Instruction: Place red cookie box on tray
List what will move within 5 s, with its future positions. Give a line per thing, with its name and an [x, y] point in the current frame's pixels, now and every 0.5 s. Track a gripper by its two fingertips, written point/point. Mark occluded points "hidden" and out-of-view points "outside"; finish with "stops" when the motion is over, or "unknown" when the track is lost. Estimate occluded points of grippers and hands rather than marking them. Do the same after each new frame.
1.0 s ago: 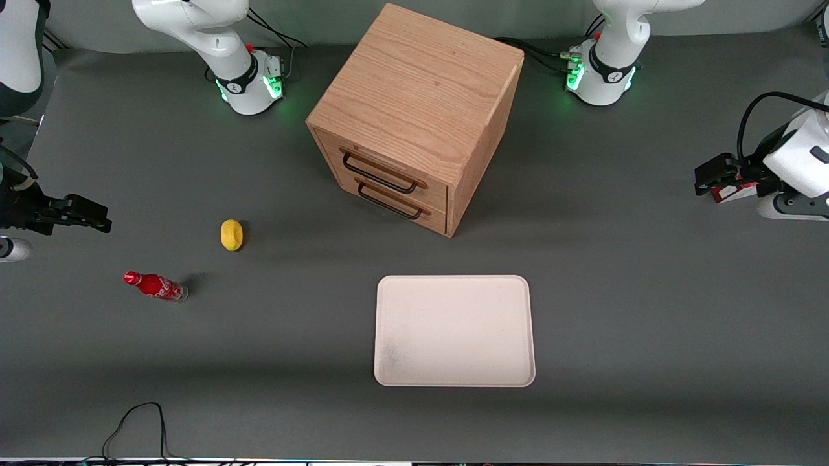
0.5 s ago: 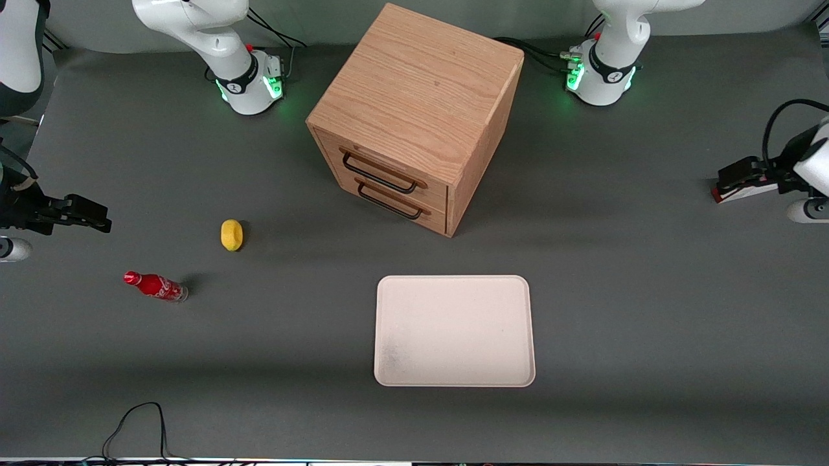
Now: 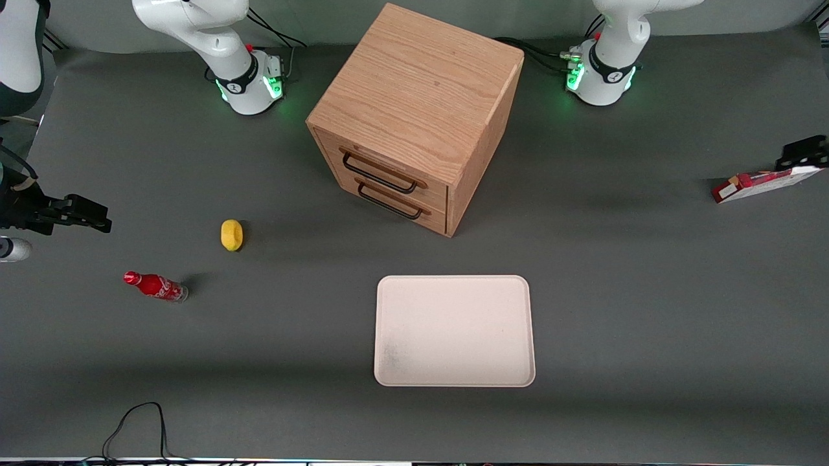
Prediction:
red cookie box: [767, 181] [767, 181] [767, 181] [767, 181] [768, 182] [773, 184] [770, 193] [754, 208] [662, 241] [563, 292] [525, 311]
gripper: [778, 167]/outside [827, 154]/outside [811, 153]/outside [777, 158]/[797, 188] [760, 176]/[768, 188] [764, 182]/[765, 184] [786, 197]/[787, 199] [786, 211]/[789, 213] [656, 244]/[659, 245] [552, 302]/[554, 302] [522, 315]/[525, 315]

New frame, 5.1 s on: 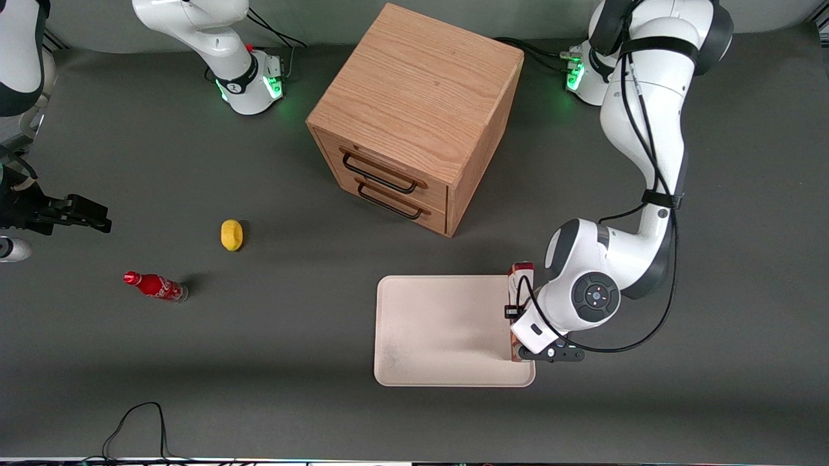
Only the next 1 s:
gripper: [522, 316]/[524, 316] [512, 324]/[519, 324] [524, 315]/[563, 317]

